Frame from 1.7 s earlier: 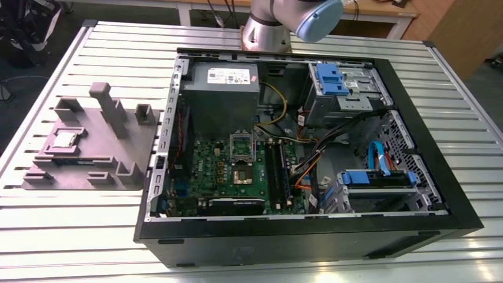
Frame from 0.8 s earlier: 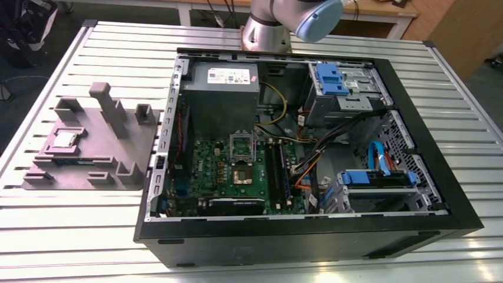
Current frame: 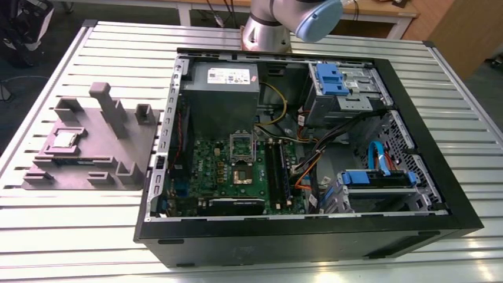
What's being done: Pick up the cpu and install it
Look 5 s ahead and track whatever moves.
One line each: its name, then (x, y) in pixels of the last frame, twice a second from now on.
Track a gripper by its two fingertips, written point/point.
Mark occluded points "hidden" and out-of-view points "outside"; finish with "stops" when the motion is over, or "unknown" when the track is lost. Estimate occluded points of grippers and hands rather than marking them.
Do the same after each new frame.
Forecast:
gripper: (42, 70)/(42, 70) (40, 70)/(40, 70) (38, 70)/(38, 70) (37, 70)/(36, 70) (35, 70)/(35, 70) (33, 70)/(33, 70) (31, 70)/(31, 70) (30, 70)/(30, 70) (26, 70)/(26, 70) (26, 70)/(26, 70) (20, 71)/(20, 71)

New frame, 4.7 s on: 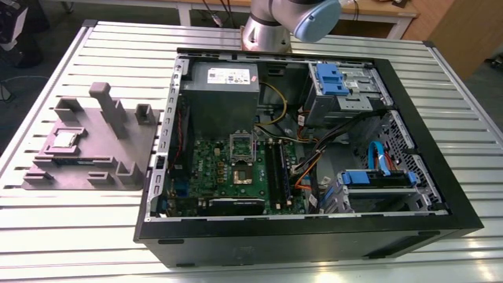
gripper: (23, 71)/(23, 71) (19, 71)/(19, 71) (18, 71)/(18, 71) (17, 71)/(17, 71) (16, 72)/(16, 72) (15, 72)/(15, 72) (14, 72)/(14, 72) (15, 72)/(10, 72) (25, 72)/outside stops

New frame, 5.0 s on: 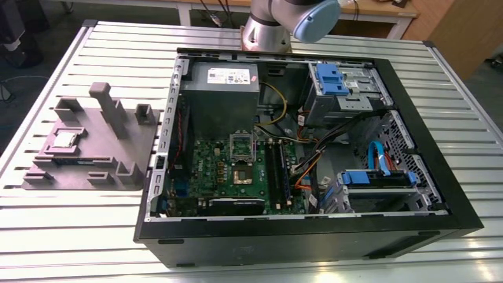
gripper: (24, 71)/outside (24, 71)/outside (24, 71)/outside (25, 72)/outside (25, 73)/outside (26, 74)/outside (27, 75)/outside (27, 75)/outside (28, 76)/outside stops

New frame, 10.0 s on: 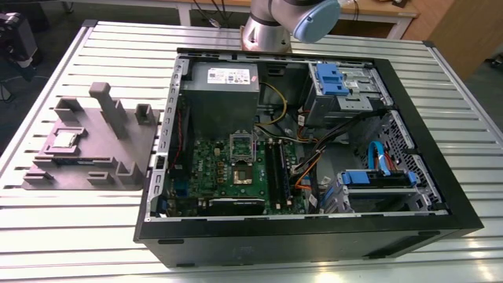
gripper: (35, 86)/(3, 85) (39, 90)/(7, 90) (39, 90)/(8, 90) (39, 91)/(8, 90) (40, 92)/(9, 92) (40, 92)/(9, 92) (41, 93)/(10, 92) (44, 96)/(13, 96) (46, 99)/(16, 99) stops

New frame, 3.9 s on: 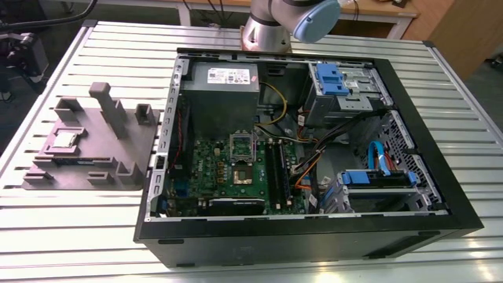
gripper: (46, 99)/(16, 99) (47, 100)/(17, 101) (48, 100)/(17, 101) (48, 100)/(17, 101) (48, 101)/(17, 102) (49, 103)/(19, 104) (51, 105)/(20, 107) (53, 108)/(23, 110) (55, 110)/(25, 112) (57, 114)/(28, 116) (60, 117)/(31, 119)

